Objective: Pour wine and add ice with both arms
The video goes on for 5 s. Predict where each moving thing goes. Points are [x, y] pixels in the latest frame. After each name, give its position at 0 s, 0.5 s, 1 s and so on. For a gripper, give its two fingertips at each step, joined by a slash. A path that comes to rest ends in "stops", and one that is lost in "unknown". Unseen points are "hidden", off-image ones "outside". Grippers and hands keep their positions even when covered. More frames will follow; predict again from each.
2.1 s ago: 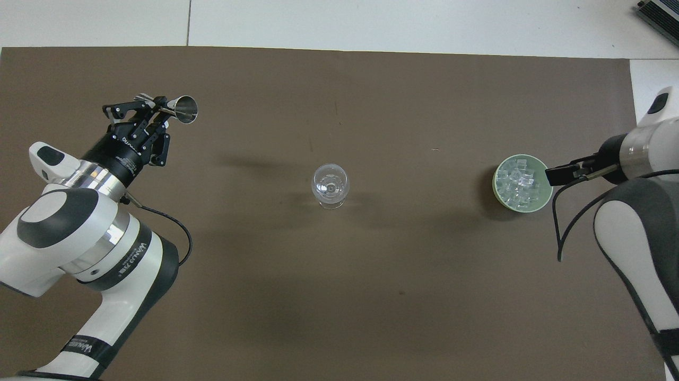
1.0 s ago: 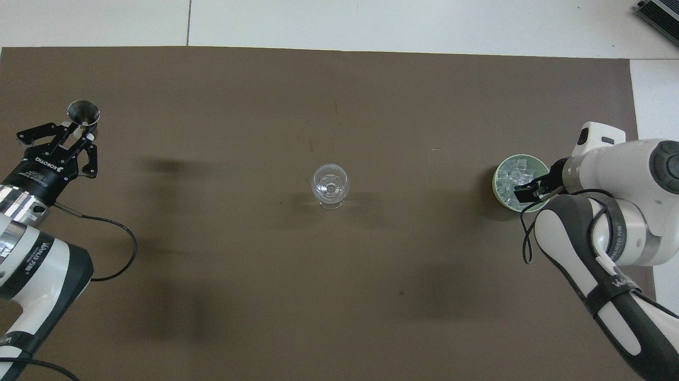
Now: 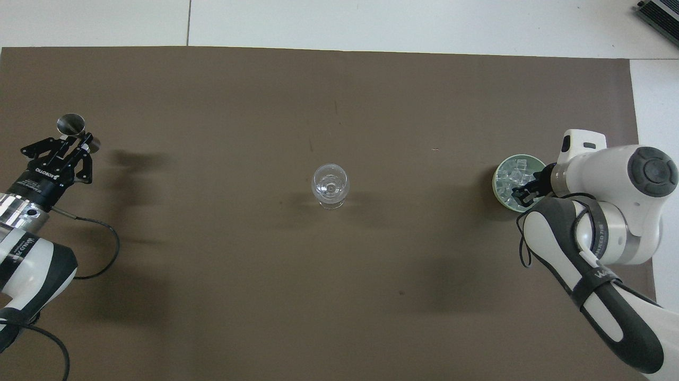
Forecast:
clear ice cube: [518, 194] [518, 194] [520, 186] [522, 175] hidden hidden hidden hidden [336, 186] [330, 187] [330, 187]
robot's right gripper: [536, 176]/[516, 190] [532, 179]/[519, 188] [532, 176]/[522, 184] [537, 167]/[524, 172] [524, 162]/[508, 163] [483, 164]/[466, 162] [421, 163]/[405, 159] [364, 169]/[347, 164] [348, 177]/[332, 173] [341, 177]/[325, 174] [342, 179]/[323, 175]

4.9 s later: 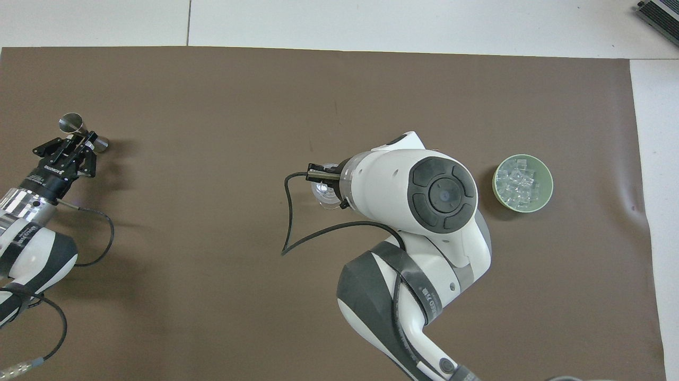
robot's left gripper: [84, 129]/[93, 132] [82, 128]/[94, 133] [77, 127]/[97, 135] [67, 125]/[97, 136] [54, 121]/[92, 134] [35, 110]/[77, 123] [49, 96]/[95, 118] [68, 83]/[106, 122] [94, 88]/[105, 133] [95, 122]/[65, 157] [85, 151]/[30, 172]
robot's right gripper: [340, 179]/[325, 175] [344, 181]/[315, 175] [375, 160]/[330, 148] [431, 141]/[385, 130] [504, 145]/[454, 135] [567, 156]/[513, 147] [615, 167]/[558, 160] [662, 177]/[601, 170] [659, 180]/[598, 174] [651, 191]/[592, 184] [650, 191]/[591, 184]

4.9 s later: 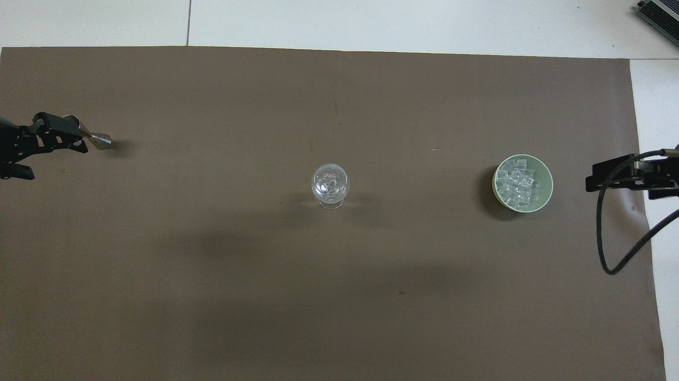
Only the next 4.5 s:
robot's left gripper: [82, 146]/[33, 171] [87, 161]/[23, 174] [82, 160]/[16, 174] [72, 165]/[9, 176] [74, 170]/[11, 180] [76, 171]/[13, 180] [81, 175]/[20, 176] [82, 175]/[22, 175] [86, 179]/[26, 178] [86, 180]/[25, 179]

